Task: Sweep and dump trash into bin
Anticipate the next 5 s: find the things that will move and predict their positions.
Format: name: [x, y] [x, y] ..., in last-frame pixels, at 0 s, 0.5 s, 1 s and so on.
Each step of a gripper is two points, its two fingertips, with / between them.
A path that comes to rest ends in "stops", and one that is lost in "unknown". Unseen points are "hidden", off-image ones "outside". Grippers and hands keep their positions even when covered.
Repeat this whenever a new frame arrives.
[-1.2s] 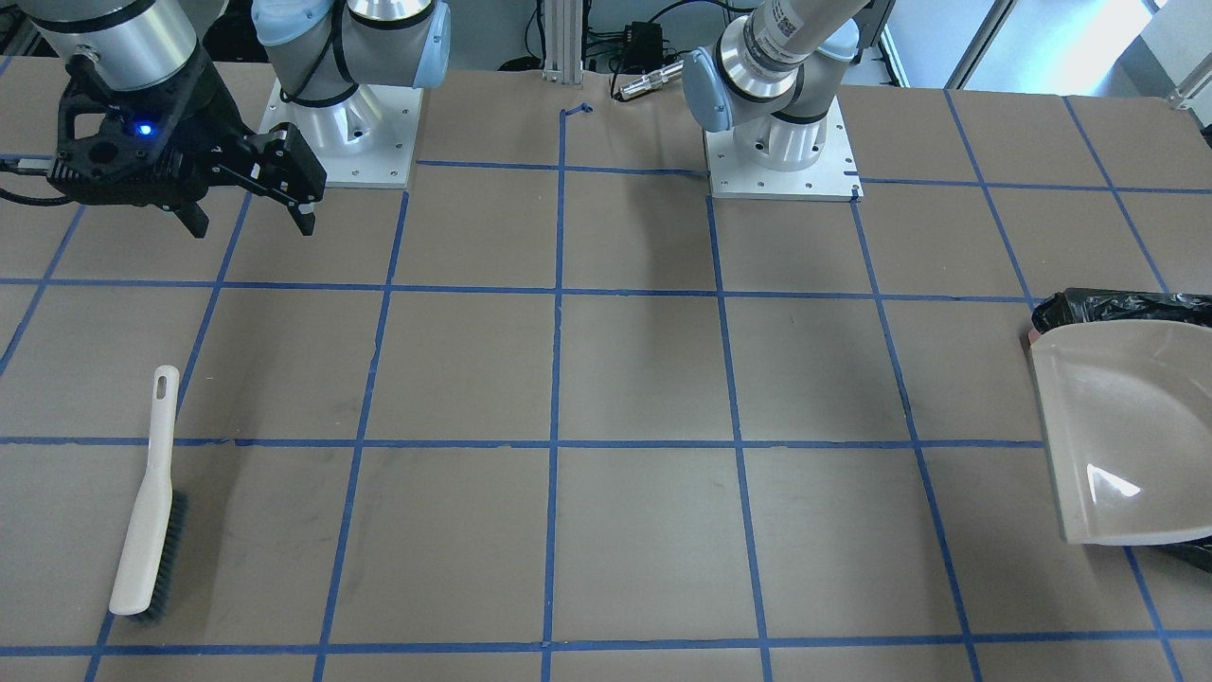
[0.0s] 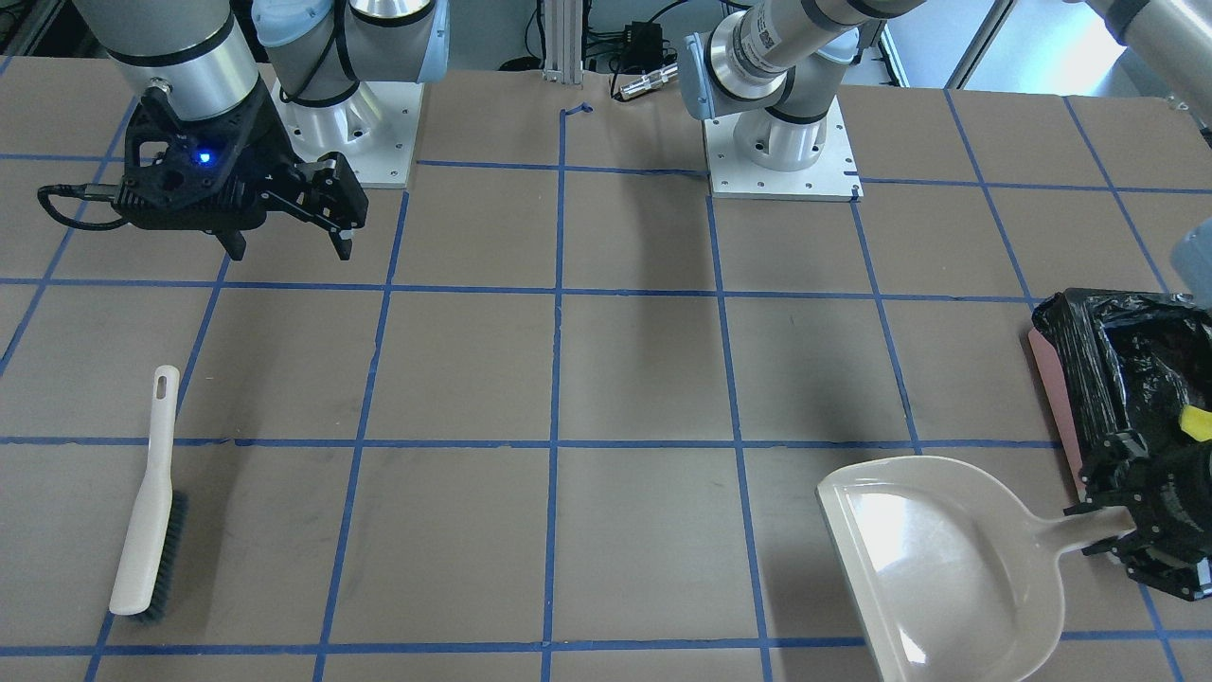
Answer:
white plastic dustpan: [960, 563] [908, 566] [867, 567] [858, 565] [850, 562] [842, 555] [833, 537] stops
robot's left gripper: [1079, 513]/[1096, 546] [1001, 542]/[1011, 575] [971, 549]/[976, 581] [953, 555]/[959, 585] [937, 538]/[941, 567] [923, 531]/[928, 559] [910, 513]/[913, 541] [926, 515]/[932, 552] [971, 521]/[992, 603] [1044, 552]/[1082, 644] [1128, 541]/[1163, 641]

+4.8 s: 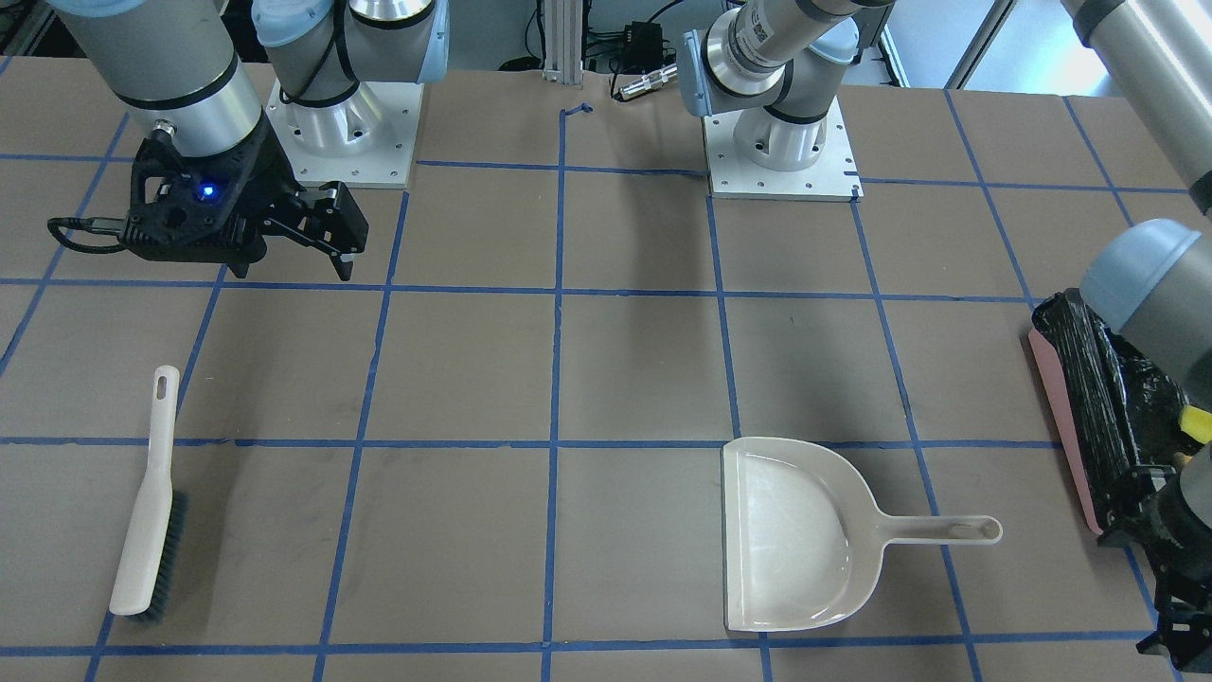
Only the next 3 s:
robot's left gripper: [1107, 550]/[1145, 648] [1140, 508]/[1152, 606] [1084, 435]/[1045, 514] [981, 364]/[897, 412] [885, 326]/[793, 342] [838, 308]/[748, 306] [828, 306]/[738, 300]

